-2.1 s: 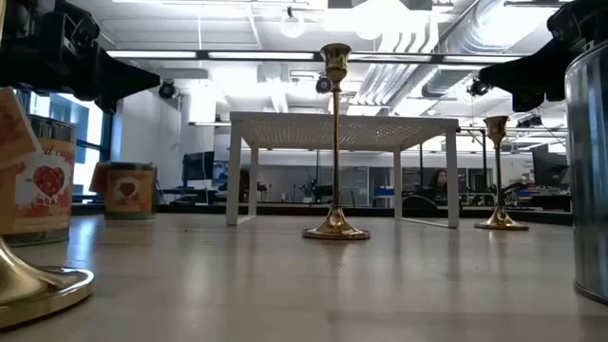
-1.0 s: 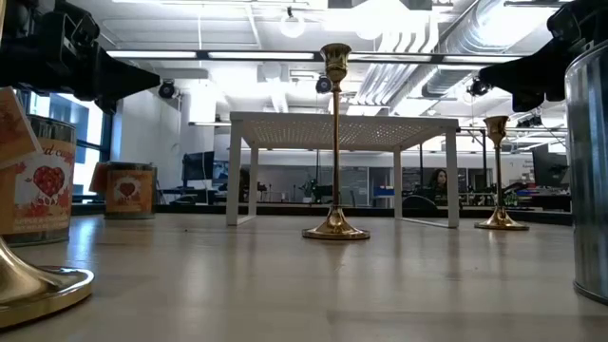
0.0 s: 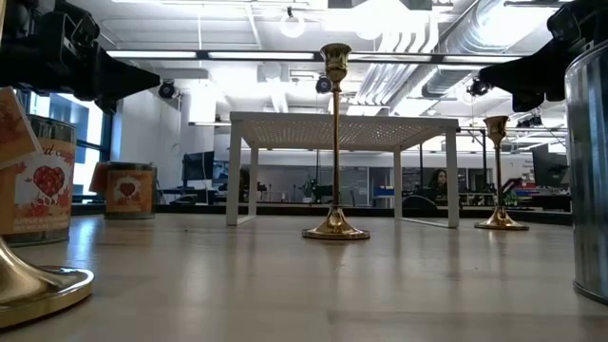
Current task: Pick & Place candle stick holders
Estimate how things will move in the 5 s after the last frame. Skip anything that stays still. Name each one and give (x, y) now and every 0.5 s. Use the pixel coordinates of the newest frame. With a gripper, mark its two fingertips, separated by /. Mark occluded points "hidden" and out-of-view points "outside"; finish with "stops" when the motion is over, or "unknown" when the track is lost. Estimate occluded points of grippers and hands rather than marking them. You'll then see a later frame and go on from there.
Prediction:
robot's left gripper: (159, 84)/(159, 84) (159, 84)/(159, 84) (159, 84)/(159, 84) (159, 84)/(159, 84) (159, 84)/(159, 84) (160, 86)/(160, 86) (158, 78)/(158, 78) (154, 42)/(150, 32) (158, 28)/(147, 1) (160, 44)/(157, 23) (160, 44)/(157, 23)
robot's right gripper: (479, 76)/(479, 76) (479, 76)/(479, 76) (480, 64)/(480, 64) (480, 70)/(480, 71) (480, 66)/(480, 66) (483, 39)/(478, 46) (487, 26)/(480, 39) (490, 24)/(482, 35) (503, 8)/(494, 20) (511, 38)/(504, 49) (510, 85)/(506, 88)

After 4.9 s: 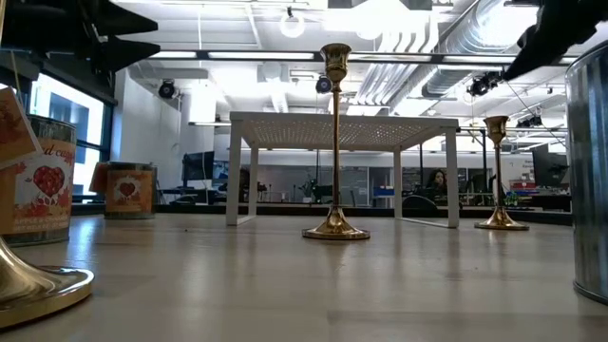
robot's right gripper: (509, 76)/(505, 80) (513, 101)/(510, 103) (502, 97)/(502, 100) (506, 105)/(506, 106) (497, 109)/(498, 113) (492, 123)/(492, 124) (495, 124)/(496, 125) (493, 126)/(496, 129) (490, 138)/(494, 139) stops

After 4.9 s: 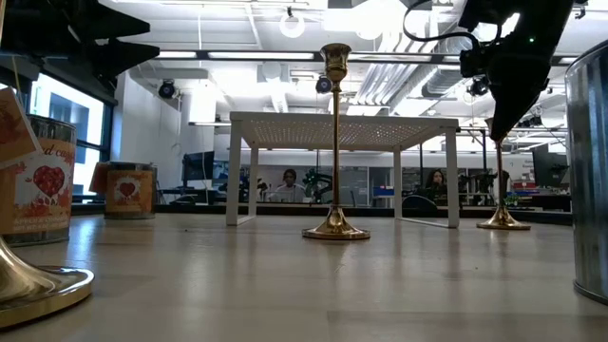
short brass candlestick holder: (502, 176) (503, 175) (503, 118) (476, 58) (420, 49) (400, 73) (388, 99) stops
robot's right gripper: (494, 140)/(495, 140) (495, 138)/(495, 138) (500, 86)/(501, 88) (487, 19)/(490, 22) (421, 18)/(425, 20) (403, 46)/(407, 49) (388, 68)/(392, 71) (389, 69)/(393, 72) (384, 77)/(388, 80) (388, 79)/(394, 83) (402, 75)/(407, 77)

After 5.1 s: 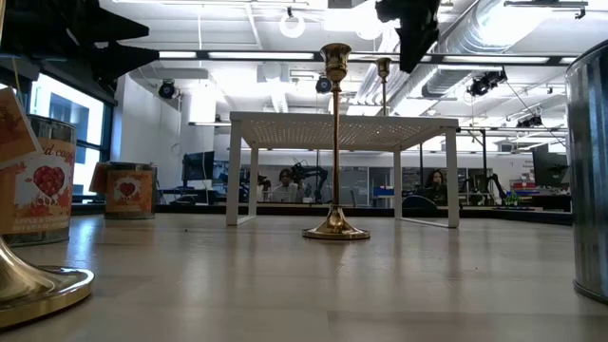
robot's left gripper: (158, 52)/(148, 30) (160, 70)/(148, 31) (160, 77)/(157, 34) (160, 81)/(155, 35) (138, 79)/(133, 52) (103, 104)/(124, 88) (87, 52)/(115, 33) (104, 41)/(123, 29) (108, 43)/(125, 34) (110, 44)/(120, 26) (117, 41)/(126, 15)
robot's right gripper: (404, 70)/(410, 71) (418, 25)/(423, 31) outside/(424, 5) outside (440, 6)/(439, 11) (436, 6)/(436, 11) (436, 1)/(437, 7) (436, 1)/(437, 7) outside/(434, 5) stops

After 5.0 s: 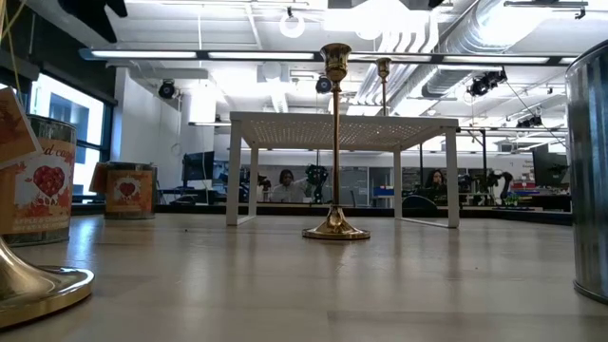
robot's left gripper: (117, 41)/(126, 15) (135, 33)/(145, 1) (139, 32)/(144, 2) (139, 32)/(142, 2) (139, 32)/(143, 2) (139, 32)/(144, 0) (119, 51)/(126, 38) (145, 71)/(167, 60) (108, 109)/(139, 100) (100, 135)/(134, 130) (112, 151)/(142, 149)
robot's right gripper: (429, 0)/(431, 8) (420, 14)/(421, 22) (417, 9)/(419, 18) (417, 9)/(419, 18) (418, 8)/(419, 18) (417, 8)/(418, 17) (415, 5)/(416, 16) (412, 1)/(413, 13) stops

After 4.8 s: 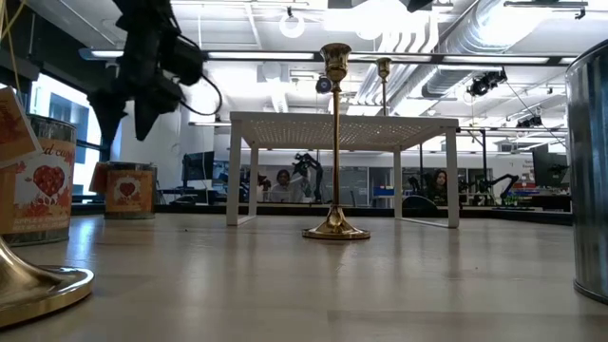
robot's left gripper: (111, 143)/(141, 139) (120, 157)/(149, 156) (120, 161)/(149, 162) (123, 173)/(152, 173) (123, 173)/(153, 172) (135, 175)/(165, 173) (143, 176)/(177, 172) (136, 176)/(164, 170) (130, 174)/(159, 167) (121, 185)/(147, 186) (118, 195)/(139, 197)

